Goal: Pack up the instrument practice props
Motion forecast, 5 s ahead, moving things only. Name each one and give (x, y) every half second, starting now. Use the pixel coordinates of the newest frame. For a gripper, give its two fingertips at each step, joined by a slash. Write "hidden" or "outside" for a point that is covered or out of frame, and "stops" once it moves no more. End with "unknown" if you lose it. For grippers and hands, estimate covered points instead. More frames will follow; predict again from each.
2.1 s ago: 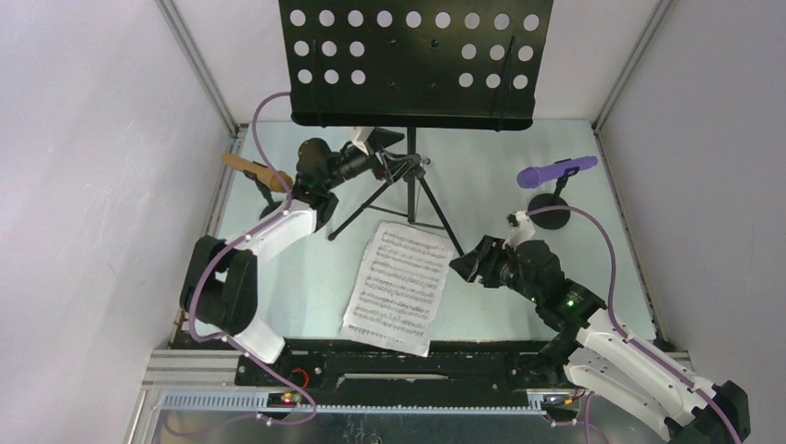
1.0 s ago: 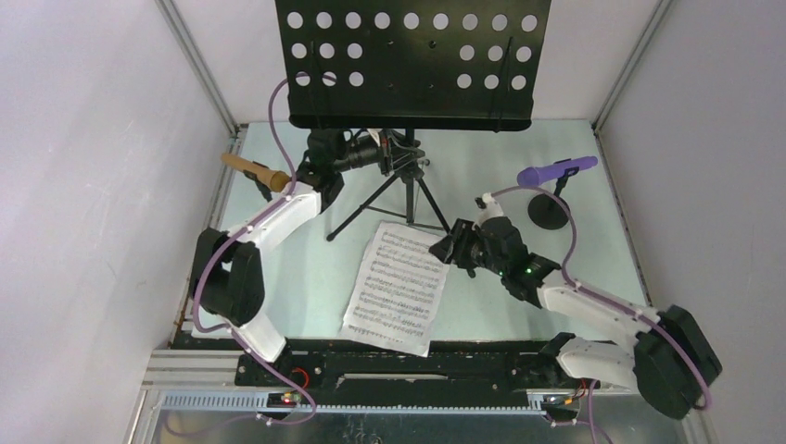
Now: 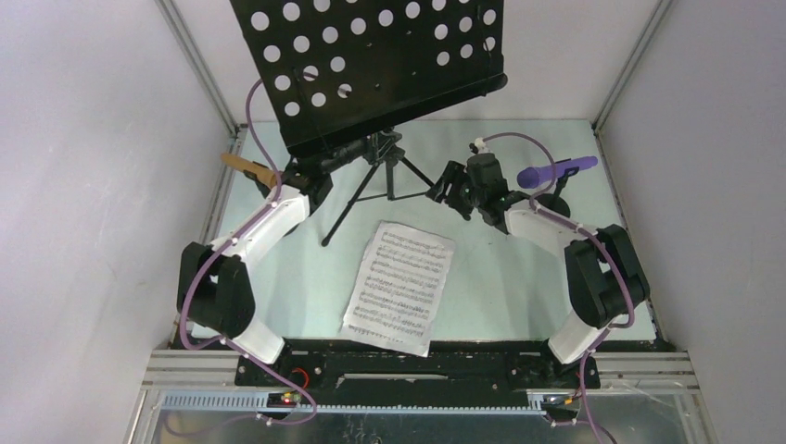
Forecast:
robot's left gripper: (399, 132)/(401, 134) (391, 128)/(393, 129) (383, 135)/(397, 142) (374, 143)/(388, 151) (381, 136)/(391, 143) (384, 138)/(391, 144) (391, 138)/(392, 139) stops
robot's right gripper: (430, 192)/(448, 198) (431, 180)/(449, 186) (428, 176)/(446, 184) (405, 171)/(419, 182) (402, 171)/(415, 184) (405, 168)/(417, 182) (405, 168)/(416, 182) (399, 154)/(403, 172) (398, 143)/(398, 158) (394, 147)/(394, 159) (391, 148)/(391, 155)

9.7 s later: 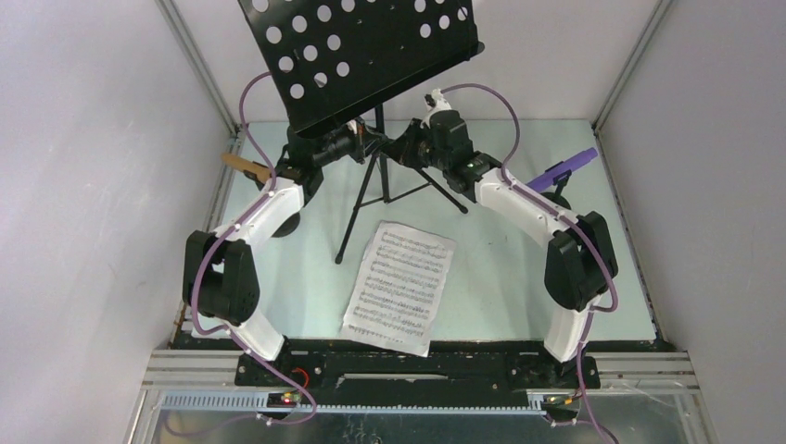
black perforated music stand: (359, 67) (362, 67) (371, 70) stops
robot's right gripper: (385, 153)/(386, 153) (389, 155)/(391, 153) (394, 159)/(396, 156) (382, 166)/(402, 151) (400, 151)/(416, 159) (394, 152)/(402, 166) (398, 153)/(404, 164) (396, 155)/(398, 160) stops

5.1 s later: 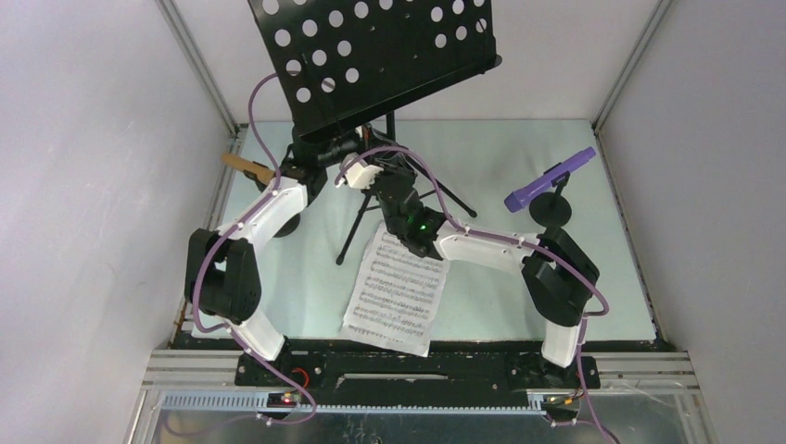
robot's right gripper: (392, 162)/(397, 156) (383, 185)/(399, 171) (419, 156)/(442, 158) (408, 158)/(412, 174) (399, 148)/(402, 161) (396, 153)/(398, 161) (391, 153)/(393, 162) (390, 156)/(392, 162) (388, 161)/(395, 161) (384, 175)/(384, 175) (390, 176)/(392, 173)

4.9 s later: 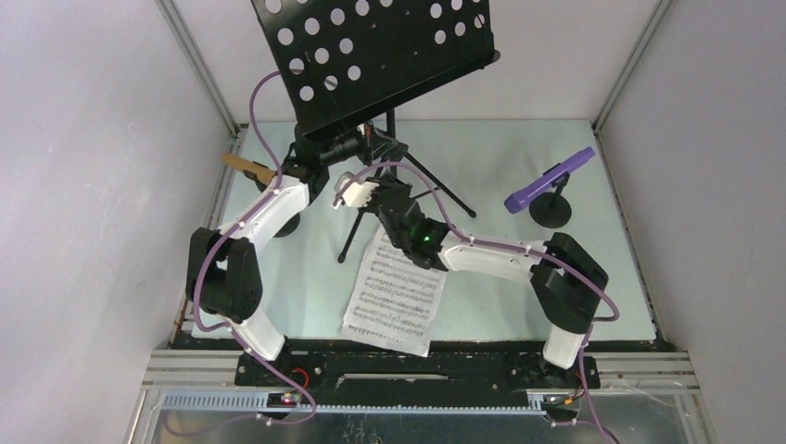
robot's right gripper: (386, 173)/(388, 171) (413, 155)/(429, 152) (403, 155)/(413, 166) (396, 154)/(402, 165) (395, 154)/(399, 164) (395, 155)/(398, 160) (391, 158)/(398, 158) (373, 180)/(373, 180) (383, 176)/(386, 172) (414, 142)/(426, 144) (400, 151)/(407, 163)

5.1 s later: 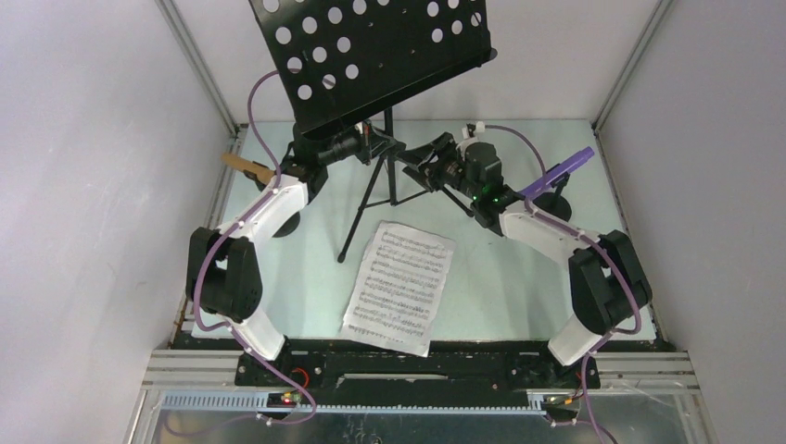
robot's right gripper: (398, 154)/(406, 167) (398, 153)/(404, 166) (395, 148)/(398, 155) (394, 149)/(398, 157) (393, 150)/(396, 156) (387, 152)/(394, 154) (388, 156)/(396, 152) (389, 158)/(395, 151) (401, 152)/(431, 141) (401, 149)/(413, 157) (395, 157)/(404, 169)

